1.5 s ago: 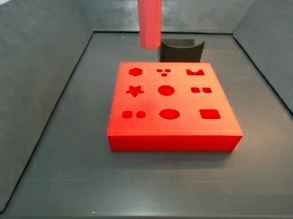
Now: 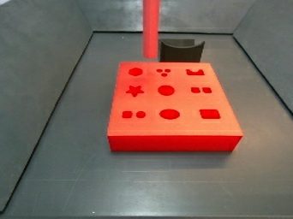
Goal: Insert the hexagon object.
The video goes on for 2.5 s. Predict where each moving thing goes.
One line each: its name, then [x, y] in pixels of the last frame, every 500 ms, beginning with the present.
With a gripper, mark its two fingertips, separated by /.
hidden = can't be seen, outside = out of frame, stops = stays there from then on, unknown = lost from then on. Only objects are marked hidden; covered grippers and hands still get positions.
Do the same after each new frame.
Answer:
red hexagonal peg: [151, 16] [143, 24] [136, 31] [136, 33] [137, 39] [138, 48]
gripper: outside [151, 3]/[133, 5] [142, 8]/[124, 11] [144, 12]/[127, 16] [143, 16]/[126, 19] [143, 25]/[126, 29]

